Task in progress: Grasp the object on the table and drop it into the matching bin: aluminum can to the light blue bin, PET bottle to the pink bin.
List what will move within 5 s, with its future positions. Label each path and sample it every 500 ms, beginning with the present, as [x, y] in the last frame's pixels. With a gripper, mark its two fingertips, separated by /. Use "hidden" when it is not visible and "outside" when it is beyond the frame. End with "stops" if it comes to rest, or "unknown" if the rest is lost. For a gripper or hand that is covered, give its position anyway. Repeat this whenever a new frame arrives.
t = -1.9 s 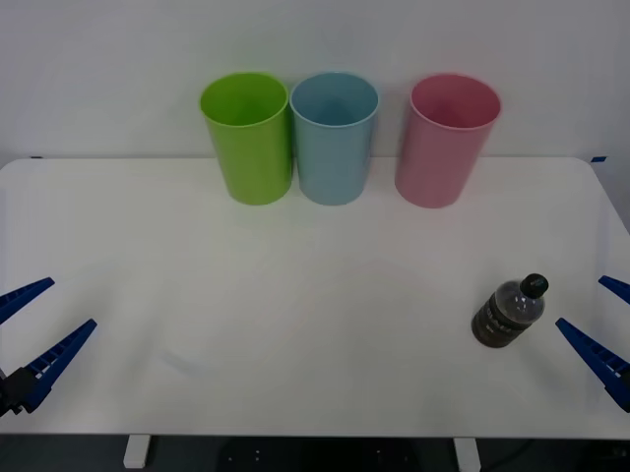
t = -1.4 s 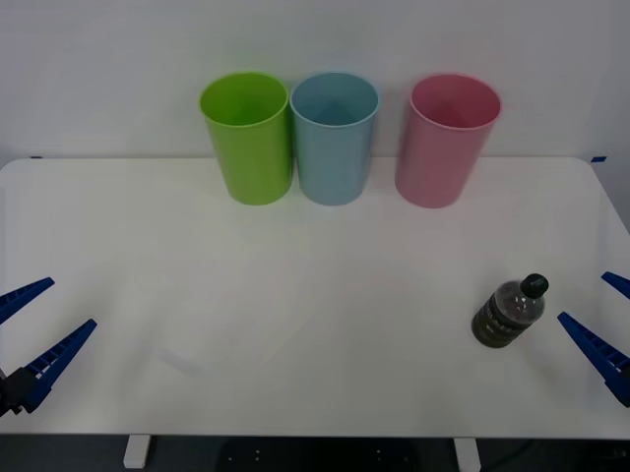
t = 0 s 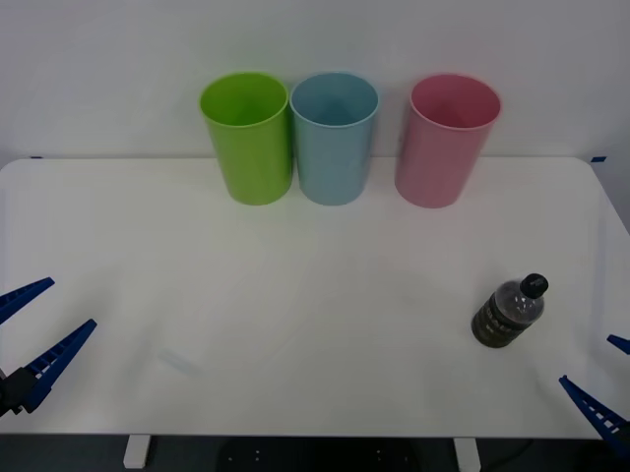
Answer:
PET bottle with dark label and black cap: [508, 313] [508, 313] [508, 313] [508, 313] [508, 313] [508, 313] [508, 313] [513, 303] [518, 292] [525, 278] [540, 238]
right gripper: [561, 378]/[608, 337] [544, 375]/[590, 335] [520, 359]/[568, 324] [499, 343]/[546, 310] [482, 329]/[528, 298] [472, 321]/[520, 292] [478, 315]/[513, 296] [484, 304]/[517, 287] [489, 293]/[523, 277] [493, 278]/[529, 262] [504, 240]/[542, 225]

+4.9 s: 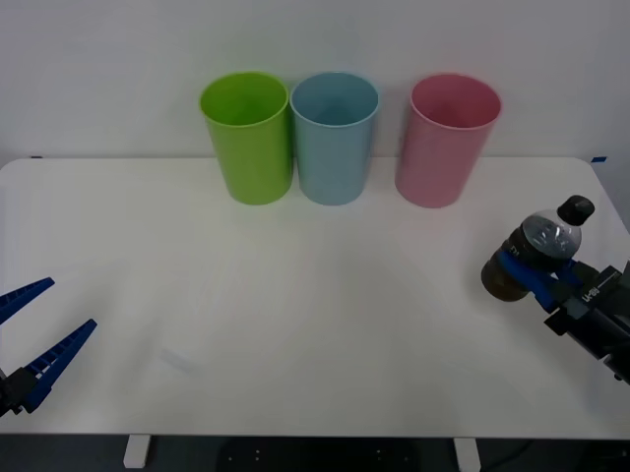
PET bottle with dark label and black cap: [534, 251] [554, 201] [573, 140] [559, 100] [544, 60] [520, 35] [496, 33] [484, 35] [462, 86] [433, 142] [428, 148]
right gripper: [499, 253]/[537, 237] [516, 206]/[555, 191] [528, 148]/[571, 137] [518, 107]/[559, 97] [509, 66]/[548, 56] [489, 38]/[527, 30] [466, 36]/[504, 28] [454, 39]/[493, 31] [444, 39]/[493, 31] [439, 40]/[498, 31] [440, 50]/[497, 38]

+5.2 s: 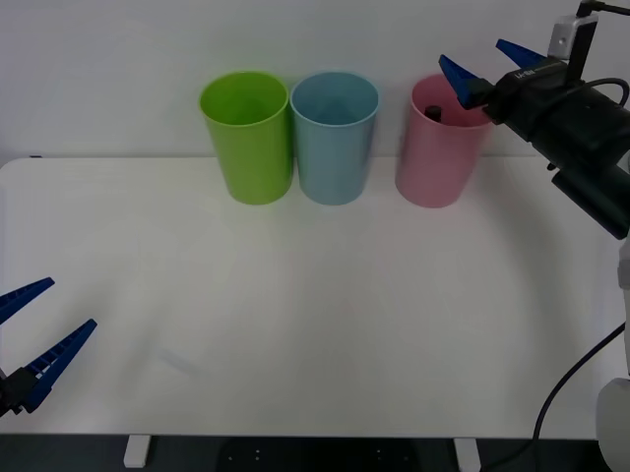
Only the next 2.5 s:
right gripper: [440, 56]/[497, 41] [452, 102]/[504, 77] [467, 157]/[515, 119] [486, 222]/[523, 176] [497, 280]/[525, 223] [496, 326]/[520, 262]

